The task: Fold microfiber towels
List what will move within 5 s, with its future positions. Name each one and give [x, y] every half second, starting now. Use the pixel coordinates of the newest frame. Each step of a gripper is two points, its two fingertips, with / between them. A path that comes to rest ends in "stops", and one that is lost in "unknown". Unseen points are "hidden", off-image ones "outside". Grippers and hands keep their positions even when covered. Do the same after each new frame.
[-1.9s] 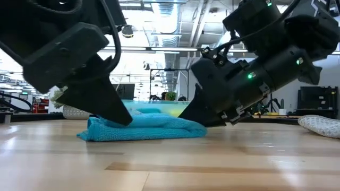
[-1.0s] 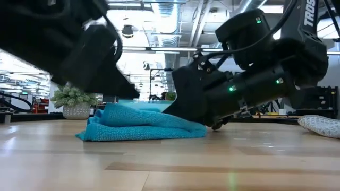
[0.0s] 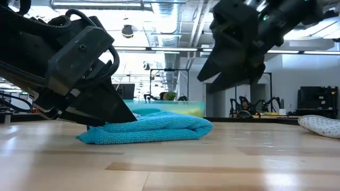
blue microfiber towel: [146, 128] [146, 128] [148, 126] [177, 114] [190, 103] [186, 99] [186, 100] [186, 101] [185, 103] [183, 105] [183, 106]
robot's left gripper: [120, 126]/[134, 123] [119, 127]/[132, 125] [119, 127]/[132, 126] [126, 87]/[136, 76] [120, 79]/[130, 66] [111, 84]/[120, 71] [97, 58]/[102, 43] [94, 61]/[100, 49] stops
robot's right gripper: [200, 80]/[209, 93] [167, 112]/[179, 134] [168, 126]/[175, 137] [193, 103]/[193, 104] [194, 89]/[194, 89] [186, 84]/[185, 84] [187, 90]/[186, 90] [184, 106]/[183, 106] [179, 104]/[177, 103] [178, 103]/[174, 100] [178, 89]/[174, 87]

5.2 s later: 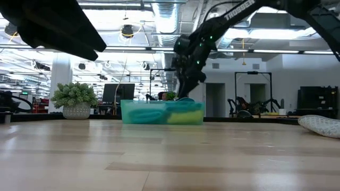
gray waffle-weave towel: [327, 127] [327, 127] [327, 127] [327, 127] [327, 127] [327, 127] [320, 130] [275, 134] [242, 129] stops
robot's left gripper: [97, 57]/[104, 49] [97, 58]/[103, 49] [109, 47]/[117, 35] [146, 18]/outside [151, 17]/outside [157, 23]/[170, 2] [157, 24]/[170, 2] [158, 24]/[169, 1] [176, 24]/outside [254, 75]/[294, 75] [256, 106]/[287, 126]
robot's right gripper: [180, 97]/[177, 96] [182, 108]/[179, 105] [217, 64]/[215, 68] [326, 48]/[319, 60] outside outside outside [227, 95]/[226, 97] [280, 73]/[267, 74] [303, 112]/[279, 104] [300, 125]/[279, 115]

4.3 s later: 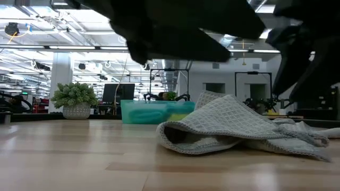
gray waffle-weave towel: [242, 129] [241, 130] [241, 130] [239, 131] [231, 132] [219, 95] [218, 89] [205, 109] [202, 109] [198, 109] [196, 109]
robot's left gripper: [229, 51]/[259, 29] [261, 97]/[296, 118] [258, 126]/[284, 142] [261, 131]/[275, 140] [257, 114]/[259, 115] [203, 4]/[203, 4] outside outside outside stops
robot's right gripper: [295, 99]/[275, 92] [299, 121]/[278, 111] [303, 124]/[282, 115] [288, 141]/[272, 130] [277, 122]/[273, 120] [263, 63]/[258, 62] [249, 67]/[244, 67] [228, 89]/[224, 88] [234, 22]/[232, 23] [236, 107]/[219, 97] [227, 79]/[215, 75]

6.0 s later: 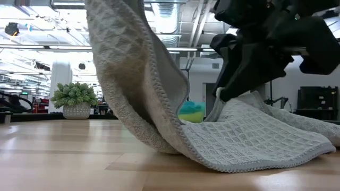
gray waffle-weave towel: [194, 109] [192, 103] [219, 90] [216, 80] [204, 72] [192, 63] [189, 77] [189, 97] [189, 117] [187, 121] [190, 130]
robot's left gripper: outside outside outside outside outside outside [79, 3]/[79, 3] [88, 42]/[88, 42] [108, 77]/[108, 78] [113, 84]/[113, 84] [111, 85]/[112, 92]
robot's right gripper: [226, 99]/[216, 95] [216, 64]/[216, 64] outside outside outside outside outside [304, 50]/[304, 50] [279, 92]/[279, 92] [280, 101]/[281, 100] [276, 99]/[281, 95]

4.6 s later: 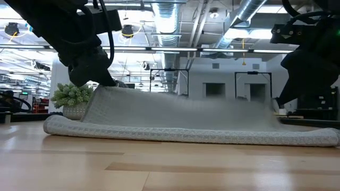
gray waffle-weave towel: [187, 122] [190, 132] stops
robot's left gripper: [112, 84]/[113, 85] [113, 84]/[115, 92] [92, 49]/[89, 57] outside [73, 47]/[48, 38] [68, 97]/[50, 92] [64, 117]/[50, 116] [62, 122]/[49, 122] [57, 129]/[42, 127] [48, 131]/[31, 126] [54, 129]/[39, 126]
robot's right gripper: [280, 101]/[281, 100] [277, 94]/[282, 91] [330, 52]/[311, 55] outside/[332, 68] [316, 64]/[298, 63] [309, 93]/[294, 93] [313, 107]/[297, 105] [321, 144]/[303, 136] [332, 144]/[311, 137] [331, 117]/[310, 113] [338, 129]/[304, 119]

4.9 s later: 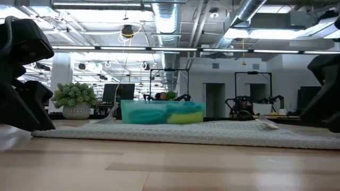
gray waffle-weave towel: [190, 133] [190, 133] [187, 134] [184, 134] [183, 134] [182, 134] [178, 135] [179, 119] [182, 117] [185, 120] [187, 120]
robot's left gripper: [53, 130]/[37, 127] [55, 130]/[41, 128] [51, 132]/[50, 132] [39, 130]/[34, 130] [53, 123]/[18, 132] [44, 149]/[22, 160] [28, 151]/[28, 151] [67, 106]/[67, 106] [91, 101]/[91, 101] [105, 99]/[105, 99] [113, 101]/[113, 101]
robot's right gripper: [335, 128]/[303, 118] [332, 161]/[301, 142] [328, 161]/[319, 156] [325, 158]/[322, 156] [325, 159]/[321, 156] [325, 158]/[320, 156] [333, 148]/[330, 147] [277, 92]/[276, 92] [269, 104]/[268, 104] [264, 106]/[264, 106] [263, 111]/[263, 111]

